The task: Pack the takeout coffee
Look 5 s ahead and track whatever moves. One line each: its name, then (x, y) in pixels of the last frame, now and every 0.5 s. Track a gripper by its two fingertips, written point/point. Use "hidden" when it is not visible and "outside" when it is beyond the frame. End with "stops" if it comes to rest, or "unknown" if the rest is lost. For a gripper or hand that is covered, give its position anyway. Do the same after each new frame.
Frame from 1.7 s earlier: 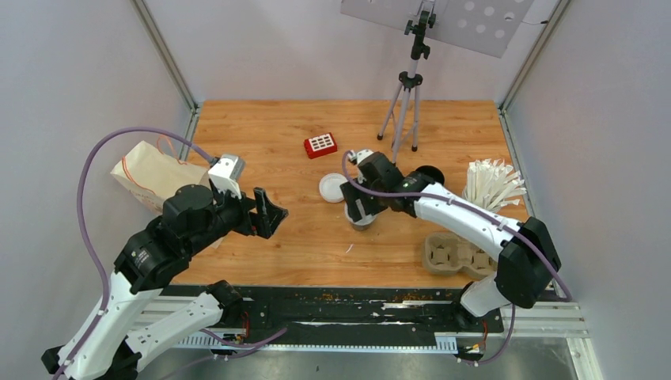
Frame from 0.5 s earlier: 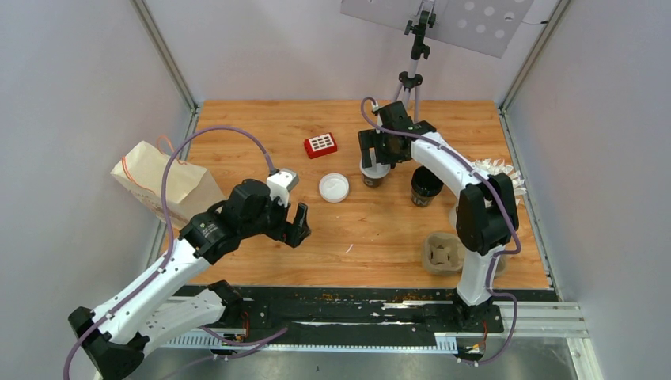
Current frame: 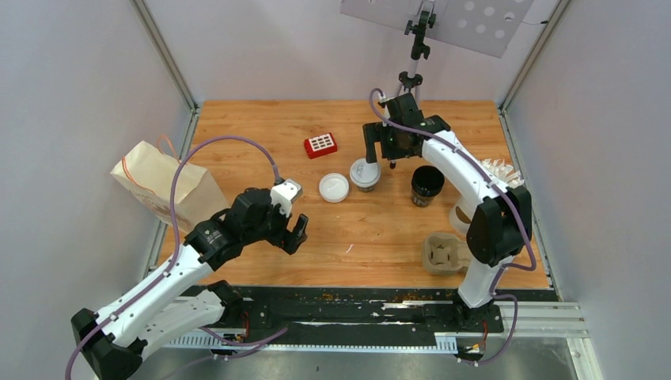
dark brown coffee cup: (427, 184) (427, 184) (427, 184) (427, 184) (427, 184) (427, 184) (428, 184) (430, 184) (432, 179) (434, 170) (420, 169)
robot's left gripper: (282, 219)/(305, 236) (280, 215)/(304, 233) (279, 214)/(303, 232) (278, 213)/(302, 232) (276, 212)/(300, 231) stops
robot's right gripper: (368, 160)/(396, 156) (375, 169)/(396, 165) (407, 165)/(420, 163) (413, 167)/(421, 167) (415, 173)/(420, 173) (414, 175)/(418, 174) (416, 176)/(417, 176) (421, 174)/(422, 174) (425, 166)/(426, 166) (432, 155)/(433, 155) (427, 149)/(428, 149)

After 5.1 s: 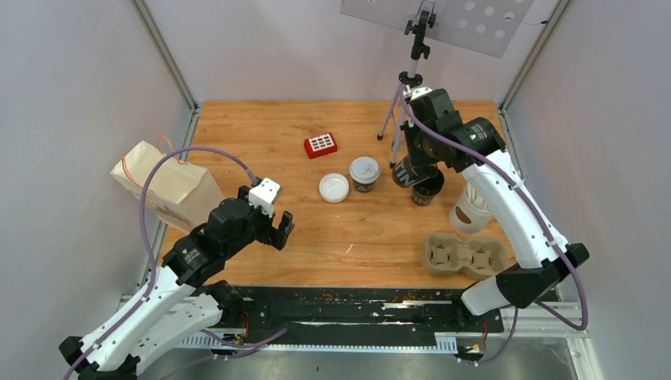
dark brown coffee cup: (412, 171) (378, 217) (346, 236) hidden (348, 237) stops
robot's left gripper: (265, 207)/(292, 223) (224, 188)/(258, 198) (204, 188)/(240, 195) (203, 190)/(239, 196) (220, 187)/(256, 194) (274, 184)/(301, 190) (316, 188)/(323, 189) (318, 184)/(325, 186) (319, 183)/(323, 184) (321, 179)/(321, 179) (319, 172)/(319, 172)
robot's right gripper: (414, 157)/(415, 157) (370, 207)/(370, 206) (344, 237)/(345, 236) (340, 240)/(342, 238) (334, 241)/(348, 226) (354, 225)/(386, 203) (367, 224)/(400, 204) stops

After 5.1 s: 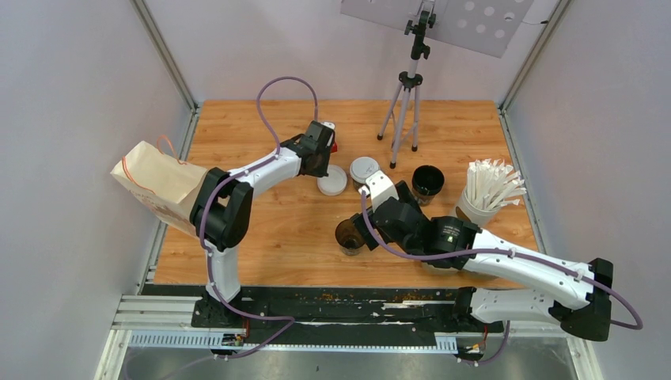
white plastic lid: (331, 180) (333, 180) (334, 180) (333, 170) (339, 174) (351, 189) (349, 195) (347, 197) (348, 199) (354, 201) (381, 216)
robot's left gripper: (319, 172)/(319, 172) (320, 172)/(320, 172) (321, 172)/(321, 172) (319, 162)/(319, 162) (322, 175)/(322, 175) (339, 187)/(339, 187) (338, 193)/(338, 193) (338, 196)/(338, 196) (341, 200)/(341, 200) (335, 194)/(341, 190) (329, 194)/(334, 193)
robot's right gripper: (365, 227)/(395, 205) (365, 227)/(394, 206) (363, 228)/(393, 207) (357, 228)/(387, 206) (347, 219)/(374, 193) (350, 217)/(375, 183) (347, 220)/(369, 182) (340, 221)/(359, 183) (339, 218)/(357, 182) (344, 217)/(361, 184) (355, 218)/(372, 194)

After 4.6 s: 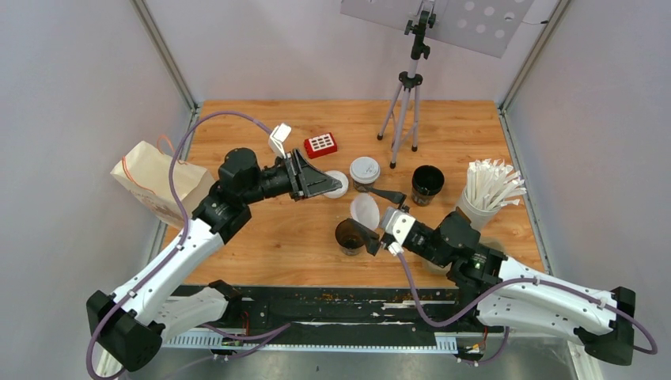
white plastic lid: (365, 212) (388, 217) (412, 223) (415, 224) (412, 224) (403, 228) (403, 228) (403, 228) (403, 228) (403, 228) (388, 235)
robot's left gripper: (336, 184)/(340, 182) (320, 194)/(326, 194) (298, 204)/(307, 207) (300, 227)/(309, 232) (300, 225)/(309, 231) (298, 223)/(308, 229) stops
robot's right gripper: (348, 218)/(363, 189) (360, 211)/(380, 193) (401, 205)/(423, 202) (395, 222)/(410, 220) (390, 225)/(404, 224) (378, 228)/(395, 226) (387, 222)/(416, 216) (390, 225)/(418, 219) (390, 228)/(416, 222) (392, 228)/(414, 223) (389, 216)/(410, 211)

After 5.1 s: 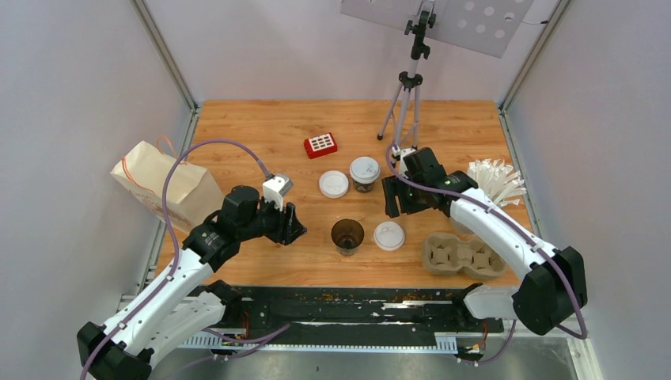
white plastic lid: (389, 236) (389, 236) (389, 236) (390, 236) (390, 236) (390, 236) (392, 235) (392, 224) (376, 224) (358, 228) (351, 232)
robot's left gripper: (294, 223)/(305, 229) (294, 222)/(305, 229) (294, 222)/(305, 229) (294, 222)/(305, 229) (294, 222)/(305, 229) (294, 222)/(305, 229) (294, 222)/(305, 229) (294, 222)/(306, 229) (290, 219)/(302, 226) (274, 209)/(289, 216) (269, 207)/(285, 214)
robot's right gripper: (387, 212)/(407, 206) (376, 215)/(400, 204) (379, 234)/(404, 223) (376, 239)/(401, 228) (375, 240)/(400, 229) (376, 240)/(400, 229) (379, 238)/(402, 228) (381, 229)/(404, 219) (362, 221)/(385, 207) (349, 233)/(370, 217) (341, 237)/(361, 220)

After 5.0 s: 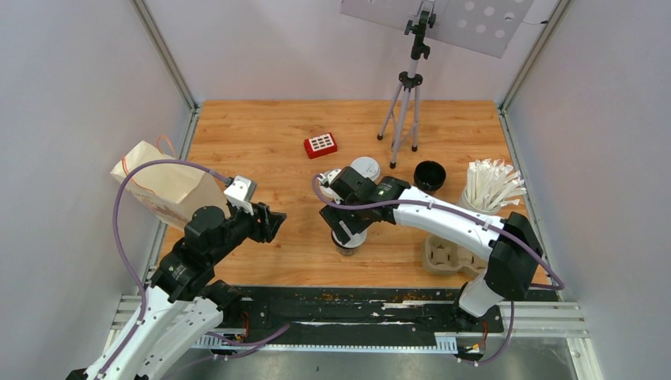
robot's left gripper: (269, 207)/(285, 214) (269, 207)/(285, 214) (269, 207)/(285, 214) (273, 209)/(289, 216) (311, 217)/(322, 220) (324, 225)/(334, 226) (328, 230)/(336, 231) (331, 230)/(336, 230) (331, 230)/(336, 230) (321, 227)/(329, 227) (326, 229)/(330, 228)
robot's right gripper: (340, 237)/(361, 220) (339, 240)/(360, 223) (337, 241)/(359, 222) (337, 236)/(361, 216) (351, 227)/(372, 214) (351, 231)/(370, 218) (350, 232)/(368, 220) (350, 227)/(367, 217) (349, 227)/(361, 220) stops

